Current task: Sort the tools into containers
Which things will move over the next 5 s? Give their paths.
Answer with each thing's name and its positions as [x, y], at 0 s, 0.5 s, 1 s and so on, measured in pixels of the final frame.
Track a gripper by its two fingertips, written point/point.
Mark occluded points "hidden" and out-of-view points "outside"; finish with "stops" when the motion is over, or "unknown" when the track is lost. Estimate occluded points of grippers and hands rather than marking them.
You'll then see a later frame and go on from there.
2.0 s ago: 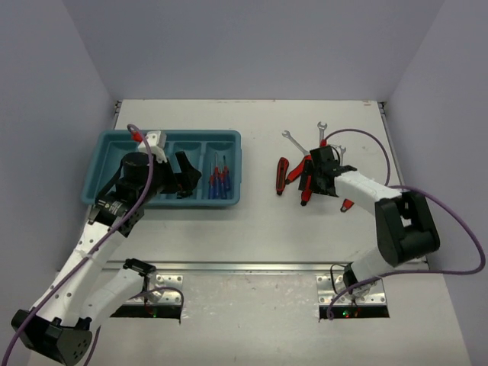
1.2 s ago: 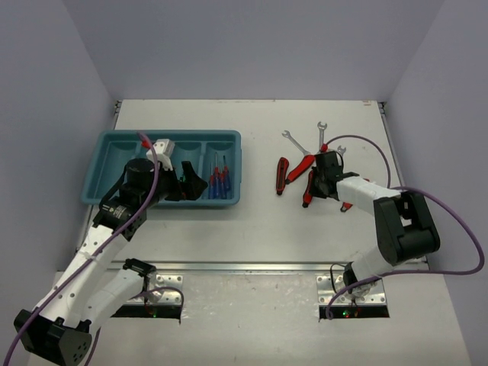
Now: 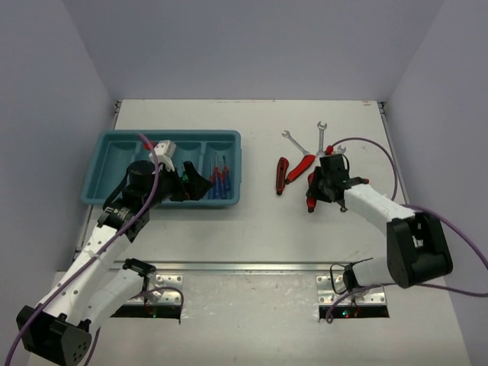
red utility knife: [312, 193] [290, 192] [261, 183] [238, 162] [155, 163] [150, 178] [153, 181] stops
red utility knife: [300, 169] [300, 169] [300, 169] [300, 169] [300, 169] [300, 169] [300, 169] [300, 171] [297, 177] [269, 188] [252, 194]
robot's left gripper: [190, 182]/[212, 185] [236, 181]/[254, 186] [260, 182]/[268, 184] [231, 138]/[234, 138] [134, 145]/[137, 144] [134, 151]/[161, 144] [155, 177]/[181, 175] [169, 180]/[194, 182] [169, 180]/[194, 183] [204, 178]/[222, 177] [242, 180]/[253, 180]
robot's right gripper: [308, 194]/[315, 196] [280, 196]/[285, 195] [263, 205]/[266, 201] [274, 196]/[295, 191] [284, 200]/[307, 198] [291, 199]/[316, 199] [298, 184]/[320, 196] [297, 167]/[312, 176] [306, 185]/[311, 189] [262, 190]/[267, 189] [249, 199]/[252, 196]

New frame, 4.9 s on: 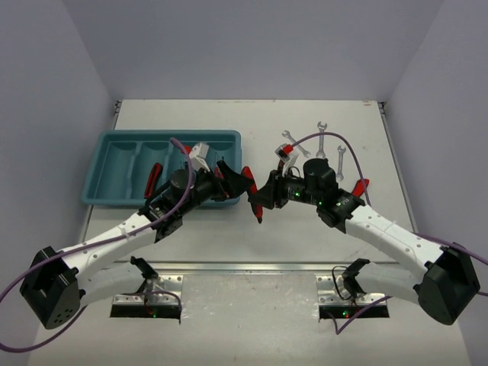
red utility knife: [252, 194] [229, 181] [156, 150] [159, 178] stops
red and black utility knife: [282, 175] [282, 175] [282, 175] [282, 175] [282, 175] [283, 177] [244, 191] [240, 196] [214, 187] [157, 181] [146, 179]
robot's left gripper: [236, 181]/[252, 181] [233, 162]/[236, 162] [139, 132]/[142, 131] [138, 157]/[164, 156] [134, 139]/[164, 136] [159, 176]/[185, 176] [214, 173]/[230, 177] [241, 179]/[246, 179] [187, 136]/[190, 135] [137, 154]/[141, 153] [152, 123]/[184, 122]
robot's right gripper: [249, 198]/[253, 196] [249, 193]/[269, 185] [285, 182]/[310, 181] [282, 186]/[307, 185] [273, 178]/[296, 182] [281, 178]/[285, 179] [241, 193]/[246, 190] [238, 199]/[242, 196] [263, 192]/[289, 181] [291, 189]/[319, 182] [294, 188]/[323, 182]

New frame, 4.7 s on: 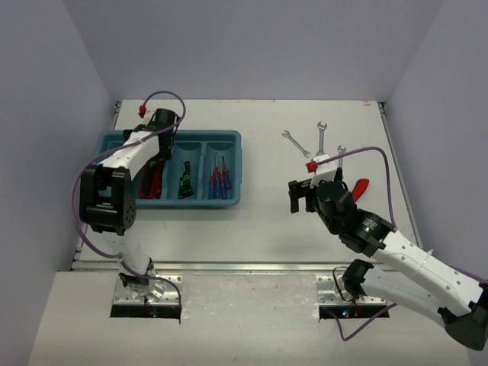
red utility knife: [355, 194] [355, 194] [353, 192] [348, 188] [318, 199] [269, 198] [249, 193] [200, 182] [155, 172] stops
robot's left gripper: [128, 160]/[154, 160] [143, 153]/[174, 151] [170, 182]/[196, 187] [178, 183]/[203, 192] [182, 184]/[207, 192] [246, 204]/[262, 212] [266, 199]/[268, 199] [175, 142]/[178, 141] [148, 166]/[150, 166] [124, 156]/[153, 152] [119, 181]/[147, 169]
robot's right gripper: [290, 191]/[318, 182] [320, 183]/[349, 185] [340, 197]/[363, 206] [349, 183]/[352, 184] [316, 184]/[324, 186] [262, 190]/[268, 191] [256, 184]/[261, 185] [309, 169]/[328, 179] [310, 178]/[327, 188] [309, 182]/[327, 190] [323, 176]/[342, 188]

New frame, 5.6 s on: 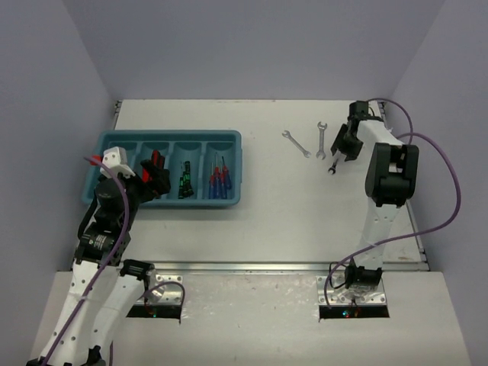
small silver wrench: [337, 159] [338, 159] [339, 159] [319, 180] [292, 189] [257, 195] [231, 191] [187, 173] [124, 152] hidden [124, 172]
robot's left gripper: [140, 178]/[167, 172] [143, 177]/[171, 173] [144, 177]/[172, 173] [148, 177]/[175, 174] [187, 186]/[207, 184] [228, 187]/[243, 186] [237, 182]/[237, 182] [185, 132]/[185, 132] [96, 137]/[96, 137] [83, 154]/[96, 151] [89, 122]/[116, 109]
robot's right gripper: [335, 155]/[344, 159] [337, 160]/[340, 161] [338, 161]/[338, 161] [321, 194]/[321, 194] [299, 192]/[299, 192] [251, 195]/[251, 195] [231, 201]/[233, 200] [270, 181]/[294, 177] [275, 192]/[299, 188] [273, 197]/[296, 193] [273, 197]/[296, 195]

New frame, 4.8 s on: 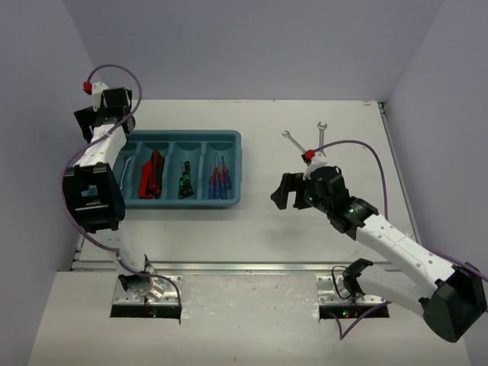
large silver wrench: [321, 140] [321, 140] [321, 140] [321, 140] [320, 142] [310, 159] [289, 184] [249, 192] [254, 222] [273, 245] [273, 245]
robot's left gripper: [84, 135]/[109, 127] [103, 151]/[130, 136] [149, 180]/[174, 176] [153, 179]/[178, 177] [153, 179]/[178, 176] [154, 179]/[179, 177] [171, 179]/[192, 178] [222, 188]/[236, 187] [226, 183]/[234, 180] [184, 173]/[206, 167] [155, 181]/[183, 176]
robot's right gripper: [272, 195]/[295, 192] [279, 189]/[304, 189] [321, 139]/[333, 141] [318, 136]/[324, 137] [320, 139]/[322, 139] [322, 172]/[323, 172] [301, 181]/[302, 180] [245, 188]/[247, 187] [235, 190]/[235, 190] [264, 195]/[290, 189] [267, 232]/[293, 229]

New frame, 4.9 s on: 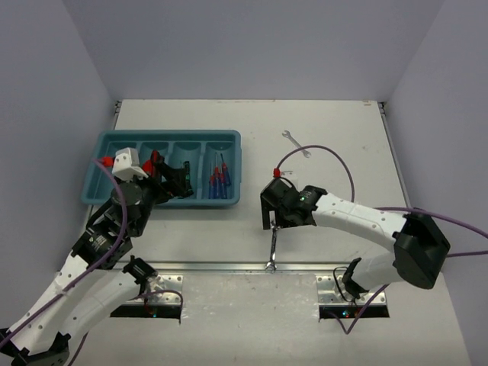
large silver wrench: [273, 245] [273, 245] [272, 245] [274, 244] [277, 242] [278, 237] [269, 225] [259, 219] [255, 216] hidden hidden
robot's left gripper: [158, 176]/[186, 171] [152, 183]/[181, 180] [150, 183]/[178, 180] [150, 183]/[178, 180] [155, 183]/[183, 182] [192, 194]/[216, 194] [231, 205]/[247, 203] [252, 197]/[260, 194] [260, 191]/[260, 191] [170, 117]/[170, 117] [92, 147]/[93, 147]
robot's right gripper: [268, 225]/[295, 222] [274, 244]/[287, 243] [267, 244]/[276, 244] [274, 246]/[274, 246] [276, 244]/[276, 244] [278, 232]/[278, 232] [267, 220]/[267, 220] [258, 216]/[258, 216] [246, 213]/[267, 208] [289, 196]/[316, 196] [283, 208]/[308, 207]

